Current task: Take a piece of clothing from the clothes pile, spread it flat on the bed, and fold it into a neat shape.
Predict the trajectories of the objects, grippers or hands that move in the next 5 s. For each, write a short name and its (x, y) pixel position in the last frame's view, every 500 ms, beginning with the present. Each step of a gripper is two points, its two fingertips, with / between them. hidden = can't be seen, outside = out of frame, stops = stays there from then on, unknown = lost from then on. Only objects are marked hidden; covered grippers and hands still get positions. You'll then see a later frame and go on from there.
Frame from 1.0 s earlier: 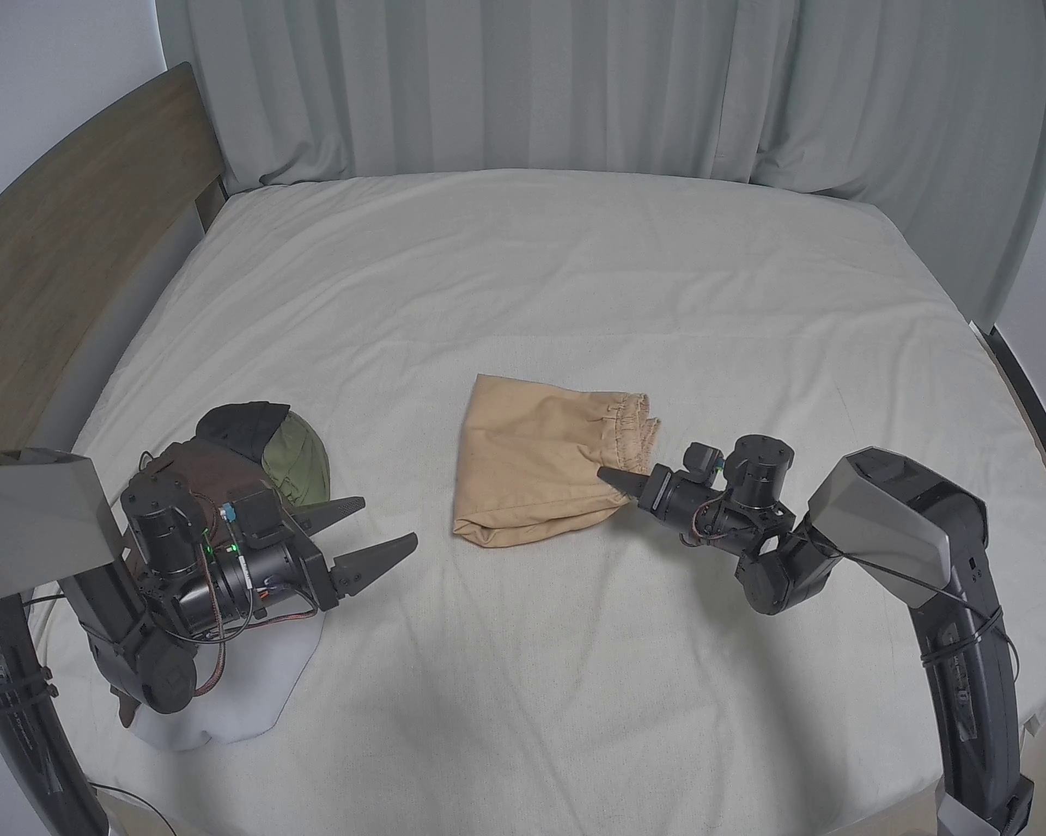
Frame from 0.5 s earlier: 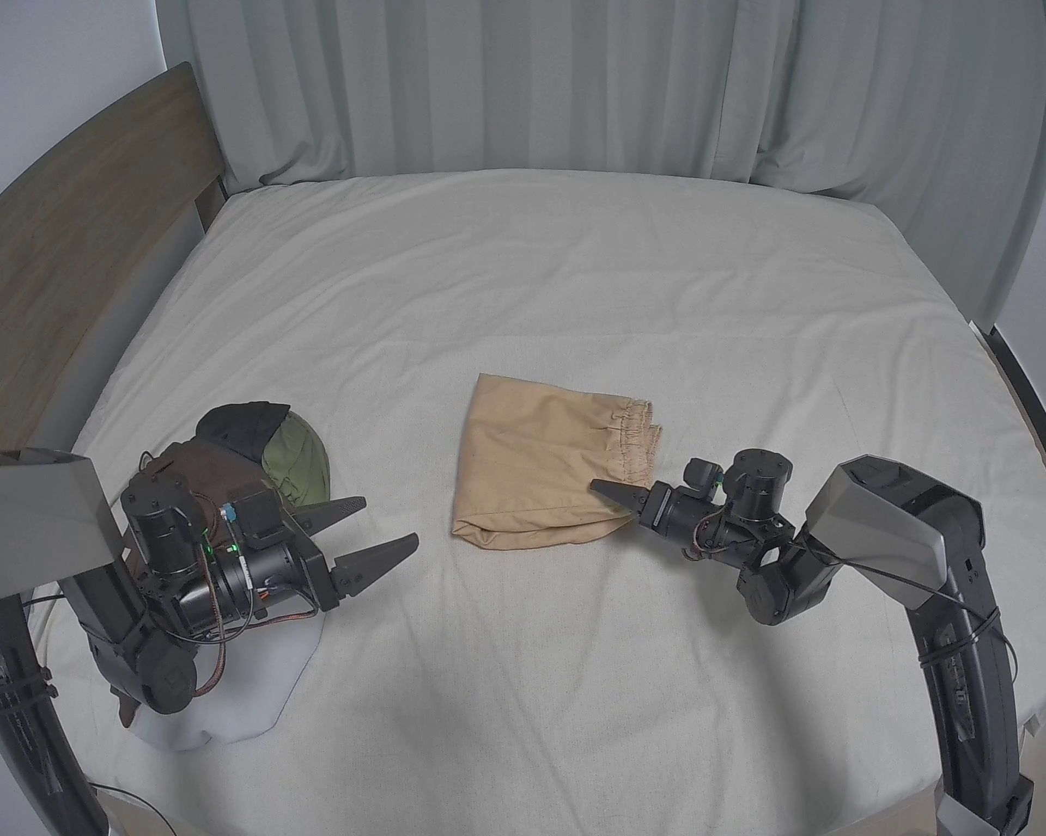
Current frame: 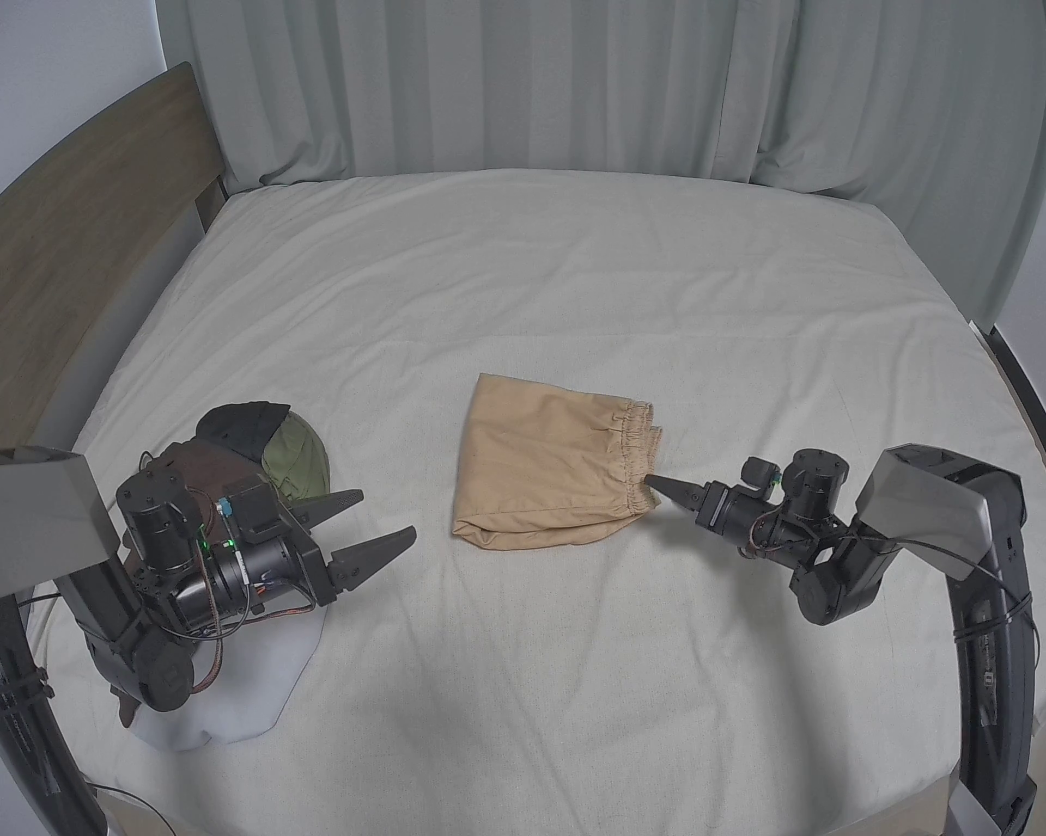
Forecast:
robot's left gripper: (362, 497)/(412, 535) (363, 496)/(413, 535) (362, 498)/(412, 536) (364, 500)/(414, 538) (372, 482)/(422, 543) (301, 490)/(351, 616) (148, 557)/(187, 708) (98, 680)/(150, 815) (71, 691)/(134, 798) (87, 710)/(163, 789) (46, 693)/(119, 741)
robot's right gripper: (649, 476)/(680, 492) (634, 430)/(664, 444) (596, 479)/(629, 486) (594, 499)/(630, 503) (643, 436)/(683, 428) (817, 475)/(859, 417) (971, 554)/(1002, 463) (999, 726)/(1042, 609) (983, 703)/(1034, 644) (986, 696)/(1040, 651) (1001, 683)/outside

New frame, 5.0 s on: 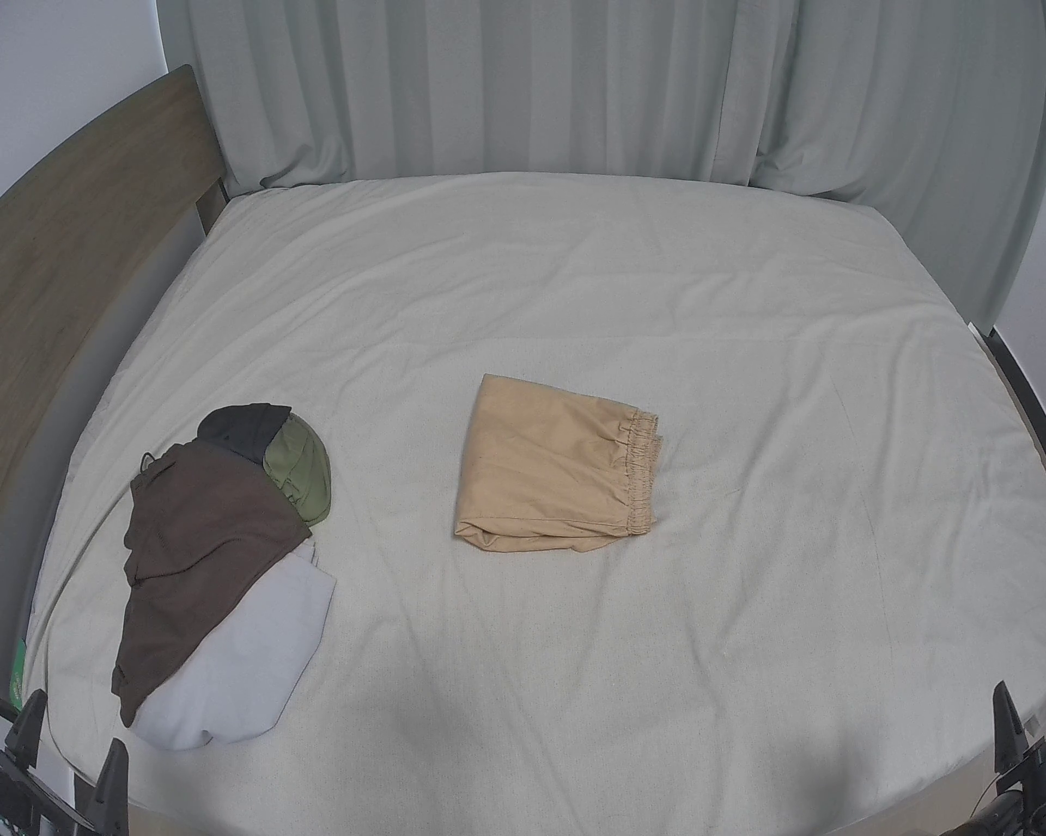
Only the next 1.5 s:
robot's right gripper: (1001, 683)/outside (983, 704)/(1037, 657) stops

